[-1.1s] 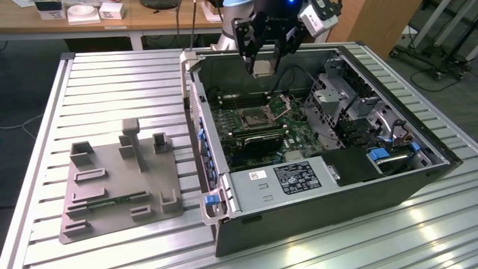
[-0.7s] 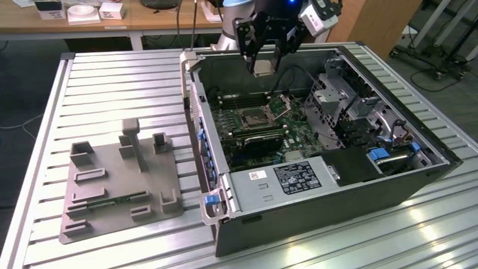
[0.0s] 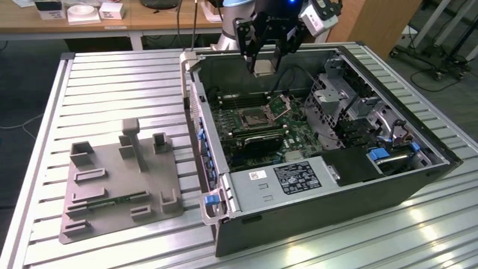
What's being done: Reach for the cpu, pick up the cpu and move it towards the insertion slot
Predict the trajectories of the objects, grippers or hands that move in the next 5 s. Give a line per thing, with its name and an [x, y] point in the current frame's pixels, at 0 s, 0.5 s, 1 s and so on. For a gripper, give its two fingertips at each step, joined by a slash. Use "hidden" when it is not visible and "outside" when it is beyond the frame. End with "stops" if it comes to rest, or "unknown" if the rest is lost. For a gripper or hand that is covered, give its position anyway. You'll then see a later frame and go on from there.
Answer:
square silver CPU: [264, 67] [264, 67] [264, 66] [264, 66] [264, 66] [264, 66] [264, 64] [262, 61] [261, 60] stops
gripper: [287, 97]/[267, 99] [287, 97]/[267, 99] [287, 97]/[267, 99] [287, 96]/[267, 99] [287, 96]/[267, 99] [287, 96]/[267, 98] [287, 93]/[268, 95] [286, 89]/[267, 92] [284, 88]/[265, 90] [284, 86]/[265, 88] [283, 83]/[265, 85]

